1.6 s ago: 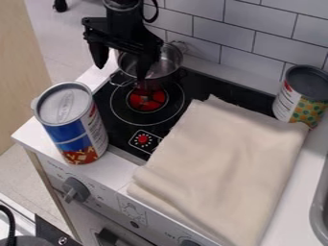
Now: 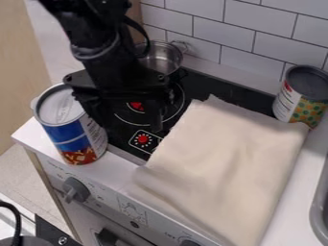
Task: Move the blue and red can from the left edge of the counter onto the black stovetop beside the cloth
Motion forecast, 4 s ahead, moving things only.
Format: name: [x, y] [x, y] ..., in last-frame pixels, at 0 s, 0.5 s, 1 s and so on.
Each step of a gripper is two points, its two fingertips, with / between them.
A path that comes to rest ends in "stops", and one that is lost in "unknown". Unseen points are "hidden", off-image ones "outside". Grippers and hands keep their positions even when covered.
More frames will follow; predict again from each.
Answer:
blue and red can: [73, 123] [73, 123] [73, 123] [72, 122] [72, 116] [94, 106] [119, 101] [144, 96] [149, 94]
black robot gripper: [102, 127]/[156, 131] [79, 145]/[130, 150] [52, 158]/[102, 165] [29, 144]/[77, 153] [27, 129]/[71, 143] [53, 115]/[96, 130] [80, 113]/[123, 128] [107, 112]/[150, 126] [95, 118]/[142, 128]

